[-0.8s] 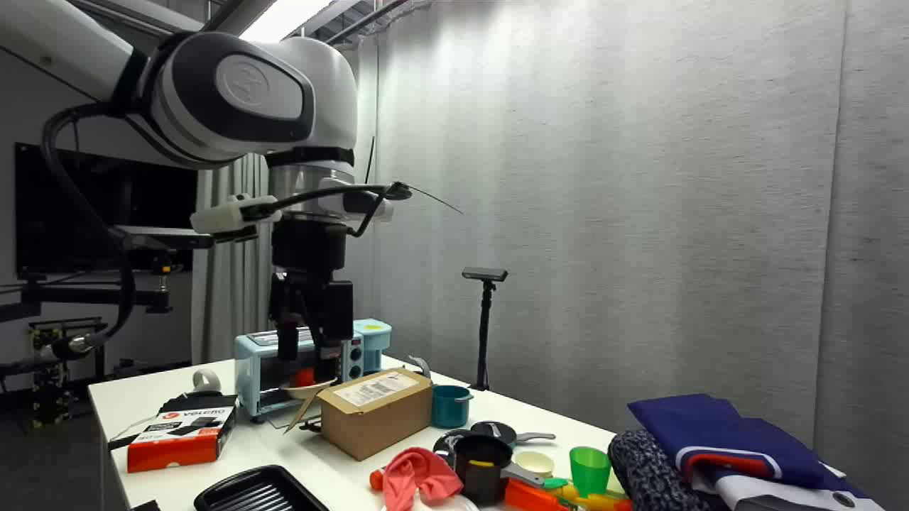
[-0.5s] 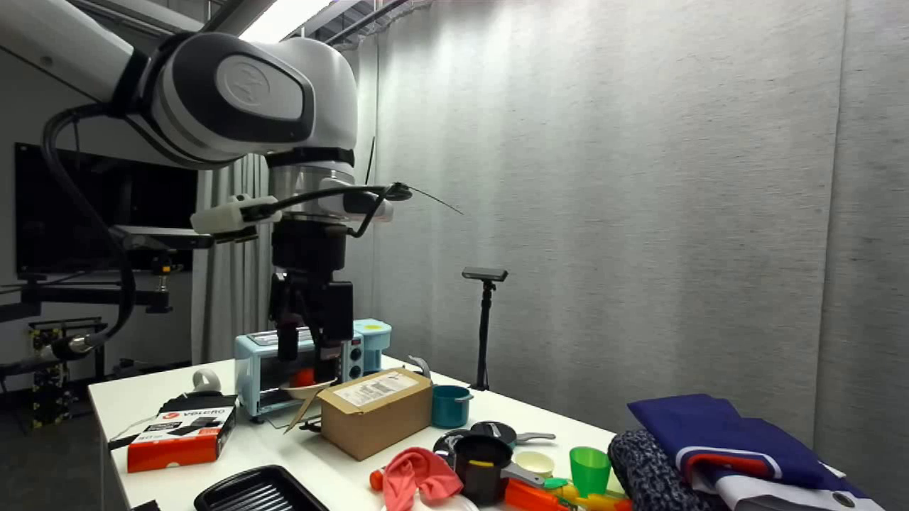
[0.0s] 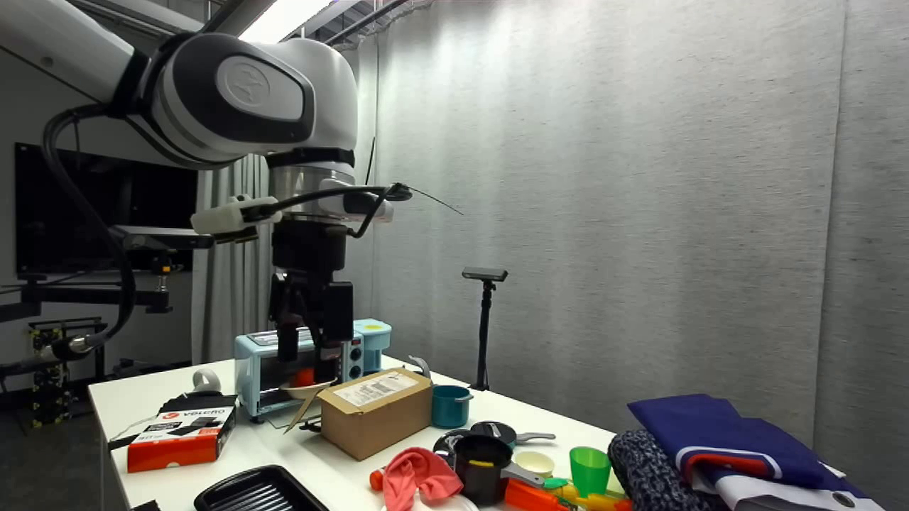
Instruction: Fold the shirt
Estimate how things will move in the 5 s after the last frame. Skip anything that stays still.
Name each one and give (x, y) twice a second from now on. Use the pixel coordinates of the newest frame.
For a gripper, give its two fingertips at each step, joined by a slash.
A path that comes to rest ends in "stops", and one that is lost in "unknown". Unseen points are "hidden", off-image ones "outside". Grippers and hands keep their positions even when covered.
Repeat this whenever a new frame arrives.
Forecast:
gripper: (325, 379)/(291, 362) (325, 379)/(291, 362) (337, 379)/(304, 362) (400, 386)/(370, 369) (425, 401)/(395, 384) (426, 401)/(396, 384) (440, 420)/(417, 398) (431, 443)/(412, 418) (432, 461)/(413, 436) (448, 468)/(427, 444) (456, 460)/(434, 436)

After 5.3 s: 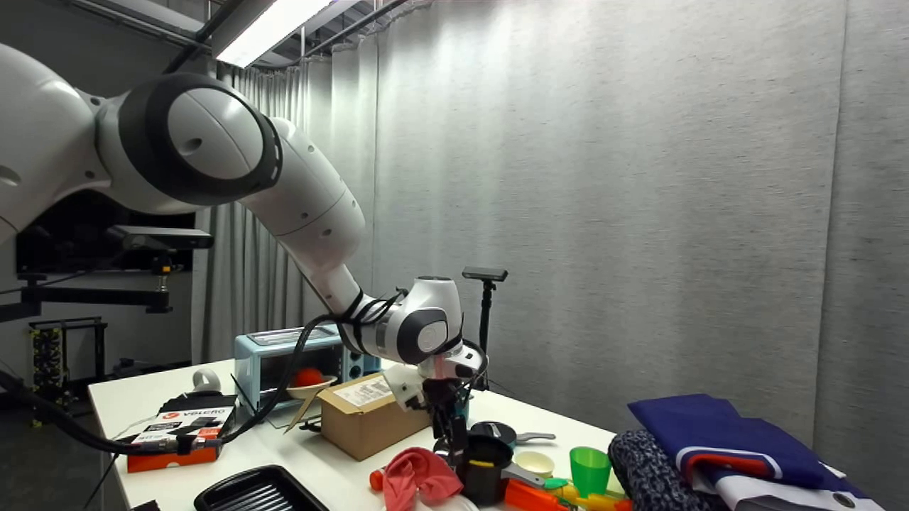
pink cloth: (419, 477) (419, 477) (419, 477) (419, 475) (425, 468) (441, 453) (486, 456) (538, 489) hidden hidden hidden
gripper: (457, 463)/(440, 439) (438, 463)/(427, 439) (434, 475)/(423, 451) (431, 471)/(424, 460) (424, 448)/(423, 447) (443, 420)/(442, 420) (479, 416)/(477, 415) (551, 478)/(550, 476) outside outside outside

